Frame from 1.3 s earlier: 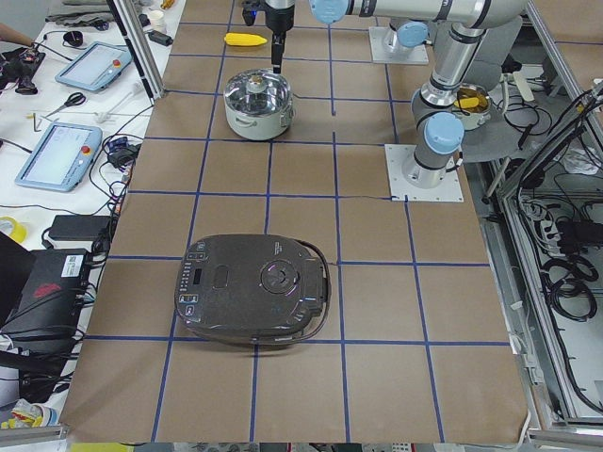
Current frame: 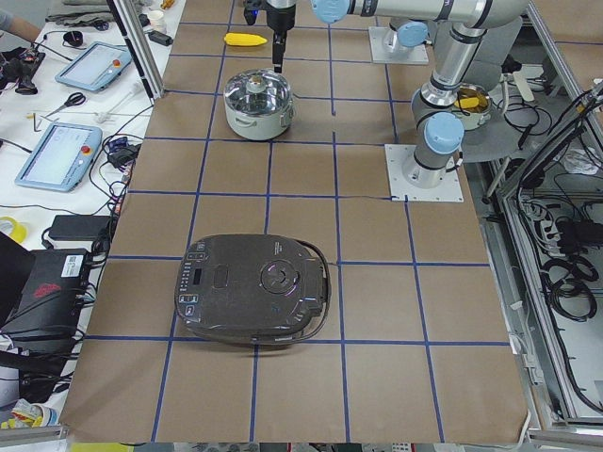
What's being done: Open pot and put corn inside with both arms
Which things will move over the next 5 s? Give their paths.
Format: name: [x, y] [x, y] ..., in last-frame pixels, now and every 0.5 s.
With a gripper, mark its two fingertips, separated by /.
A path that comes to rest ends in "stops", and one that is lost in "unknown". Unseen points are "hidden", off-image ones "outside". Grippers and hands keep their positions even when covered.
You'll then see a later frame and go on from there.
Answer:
glass pot lid: [257, 90] [257, 90] [257, 90] [257, 90] [257, 90] [257, 90] [257, 90] [257, 90] [256, 90] [251, 88] [245, 85]
right gripper: [278, 73]/[278, 65] [278, 73]/[278, 65] [276, 72]/[276, 65] [269, 71]/[269, 63] [261, 69]/[261, 62] [256, 74]/[256, 67] [254, 83]/[254, 76] [254, 87]/[254, 80] [254, 90]/[254, 82] [249, 86]/[249, 80] [244, 83]/[244, 77]

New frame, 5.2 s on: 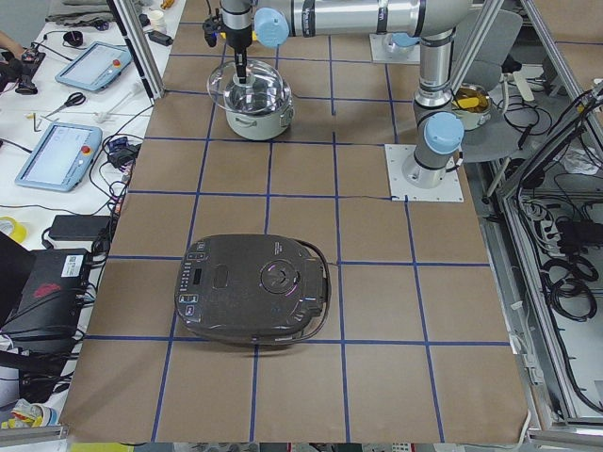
glass pot lid: [243, 85] [248, 124] [254, 163] [258, 186] [261, 192] [263, 197] stops
yellow corn cob: [244, 37] [243, 46] [242, 56] [245, 70] [251, 89] [256, 104] stops
right gripper: [242, 82]/[242, 76] [246, 122]/[246, 116] [249, 162]/[250, 156] [252, 186]/[253, 179] [255, 191]/[256, 185] [257, 196]/[258, 189] [257, 199]/[258, 190] [257, 177]/[257, 168] [259, 143]/[259, 133] [265, 113]/[265, 105] [271, 84]/[271, 76]
left gripper: [244, 40]/[244, 35] [244, 51]/[244, 45] [243, 62]/[243, 55] [246, 74]/[246, 67] [252, 88]/[252, 80] [255, 87]/[255, 80] [252, 46]/[252, 40] outside outside outside outside

